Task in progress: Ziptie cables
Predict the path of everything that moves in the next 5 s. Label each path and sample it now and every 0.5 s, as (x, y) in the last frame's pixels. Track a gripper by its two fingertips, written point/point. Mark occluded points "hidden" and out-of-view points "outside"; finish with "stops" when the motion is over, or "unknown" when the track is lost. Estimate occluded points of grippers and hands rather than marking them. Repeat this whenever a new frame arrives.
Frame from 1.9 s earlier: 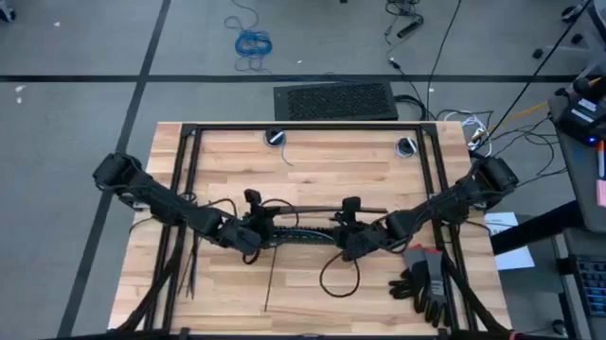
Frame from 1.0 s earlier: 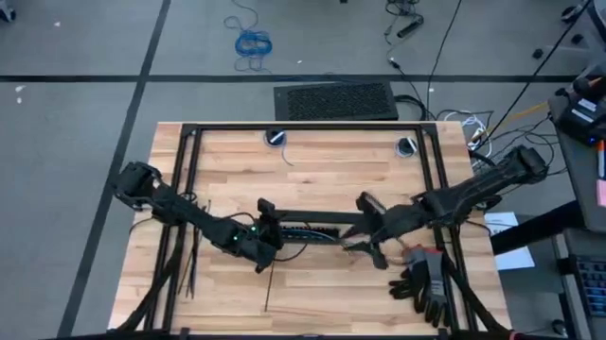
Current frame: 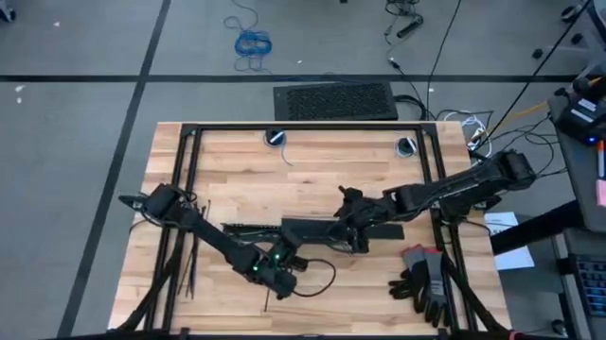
flat black cable duct cover: (343, 229) (345, 225) (347, 223) (352, 220) (362, 209) (361, 210) (361, 214) stops
left gripper: (294, 227)/(300, 230) (295, 224)/(301, 227) (295, 222)/(301, 225) (268, 218)/(303, 231) (247, 230)/(285, 246) (244, 231)/(279, 249) (239, 225)/(267, 246) (241, 223)/(268, 246) (249, 226)/(275, 246) (253, 228)/(278, 251) (255, 229)/(278, 253)
right gripper: (329, 220)/(331, 237) (328, 217)/(329, 234) (329, 214)/(330, 231) (335, 212)/(336, 228) (344, 200)/(344, 216) (344, 201)/(344, 217) (344, 205)/(344, 221) stops

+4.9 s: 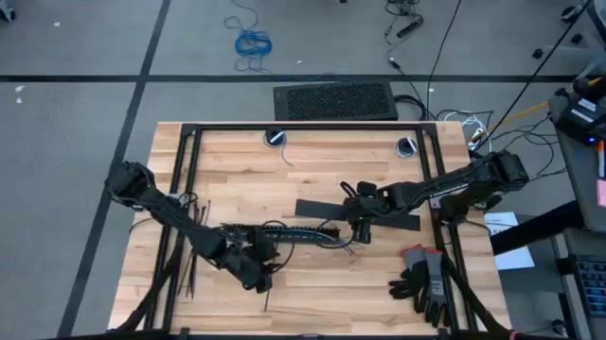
slotted black cable duct: (280, 234) (280, 234) (280, 234) (280, 234) (280, 234) (280, 234) (280, 234) (280, 234) (278, 233) (274, 224) (272, 215)
black zip tie: (271, 274) (271, 274) (271, 274) (271, 274) (271, 274) (271, 274) (271, 274) (271, 274) (268, 273) (272, 263) (266, 253)
bundle of thin wires: (297, 235) (297, 235) (297, 235) (297, 235) (297, 235) (297, 235) (297, 235) (297, 235) (295, 235) (290, 222) (288, 216)
left gripper: (255, 230)/(278, 253) (255, 229)/(277, 252) (255, 230)/(276, 252) (253, 230)/(274, 253) (253, 228)/(271, 250) (253, 224)/(269, 247) (251, 223)/(265, 246) (253, 224)/(264, 244) (256, 225)/(261, 241) (258, 219)/(261, 233) (261, 209)/(261, 223)

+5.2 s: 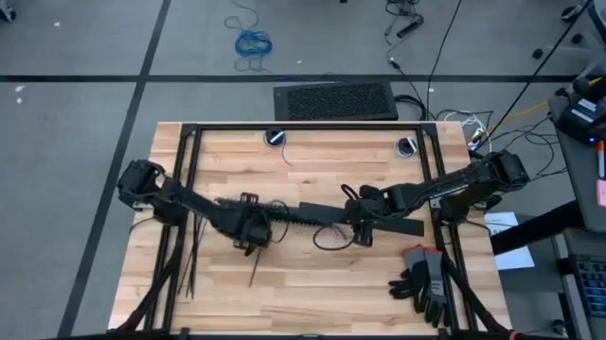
flat black cable duct cover: (362, 219) (369, 214) (369, 202) (375, 195) (378, 194) (381, 193) (383, 195) (378, 206) (375, 217) (374, 224) (372, 223)
slotted black cable duct: (273, 212) (275, 208) (274, 210) (273, 210) (273, 210) (273, 210) (272, 209) (268, 209) (264, 207) (265, 203) (265, 201)
black zip tie: (259, 250) (272, 241) (270, 246) (269, 247) (270, 247) (270, 247) (268, 246) (255, 244) (245, 240) (247, 233) (246, 230)
bundle of thin wires: (289, 216) (291, 208) (290, 209) (289, 208) (289, 208) (289, 208) (288, 208) (283, 211) (279, 212) (280, 207) (280, 206)
left gripper: (263, 205)/(261, 219) (265, 202)/(265, 216) (261, 198)/(261, 222) (280, 195)/(282, 217) (289, 195)/(292, 216) (299, 195)/(301, 214) (305, 197)/(307, 214) (302, 203)/(301, 219) (300, 207)/(296, 222) (302, 203)/(298, 218) (302, 202)/(298, 217)
right gripper: (346, 209)/(344, 225) (350, 204)/(348, 221) (351, 194)/(351, 211) (356, 190)/(358, 206) (360, 189)/(362, 205) (363, 188)/(365, 204) (366, 189)/(367, 205) (365, 197)/(363, 213) (363, 205)/(359, 221) (360, 211)/(356, 227) (358, 210)/(353, 226)

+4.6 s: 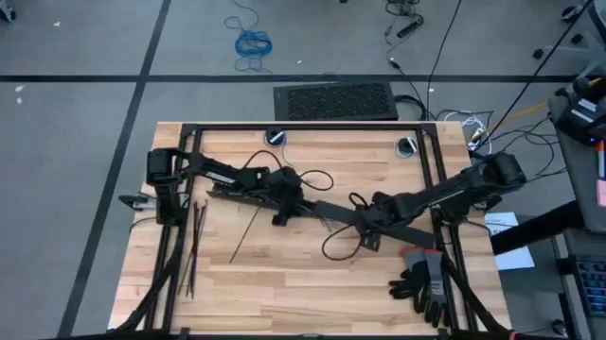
flat black cable duct cover: (374, 226) (371, 222) (368, 218) (366, 218) (364, 220) (363, 222) (365, 221) (366, 220) (366, 222) stops

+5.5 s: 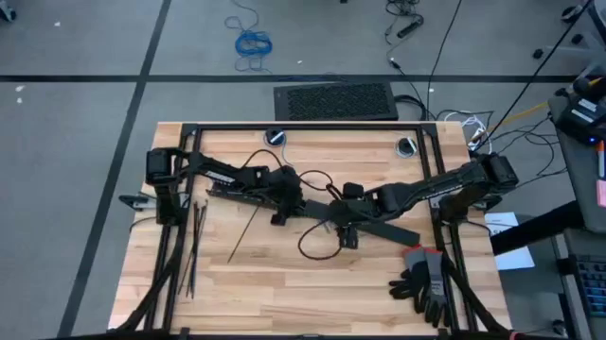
flat black cable duct cover: (361, 223) (361, 223) (361, 218) (359, 218) (355, 214) (353, 207) stops
black zip tie: (244, 231) (244, 231) (244, 231) (247, 232) (245, 233) (248, 241) (250, 240) (253, 237) stops
left gripper: (301, 201)/(297, 216) (301, 201)/(297, 216) (301, 201)/(297, 216) (302, 201)/(298, 216) (298, 199)/(295, 214) (288, 198)/(287, 214) stops
right gripper: (333, 200)/(329, 230) (318, 198)/(312, 225) (310, 201)/(306, 219) (309, 200)/(306, 217) (305, 199)/(303, 215) (302, 198)/(301, 213) (302, 197)/(302, 212) stops

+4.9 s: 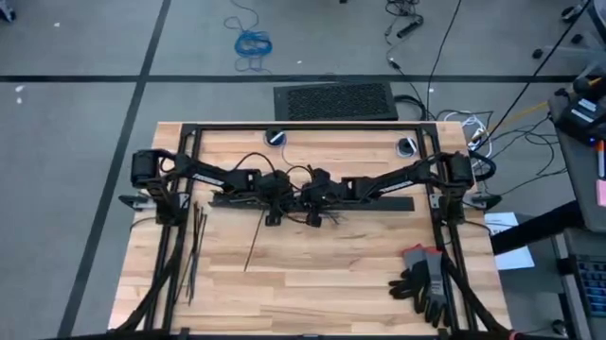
flat black cable duct cover: (355, 204) (357, 206) (357, 207) (358, 210) (357, 210) (348, 208) (348, 209) (347, 208) (345, 208) (346, 200) (335, 201)
left gripper: (291, 195)/(290, 211) (293, 195)/(292, 211) (292, 195)/(291, 211) (292, 195)/(291, 211) (292, 195)/(291, 211) (291, 195)/(290, 210) (289, 195)/(288, 211) (284, 195)/(283, 210) stops
right gripper: (302, 194)/(302, 212) (310, 190)/(309, 214) (305, 190)/(304, 214) (301, 192)/(300, 212) (303, 195)/(302, 212) (295, 195)/(294, 212) (295, 195)/(294, 212) (294, 195)/(293, 211) (292, 195)/(291, 211) (298, 193)/(298, 209) (288, 194)/(288, 210)

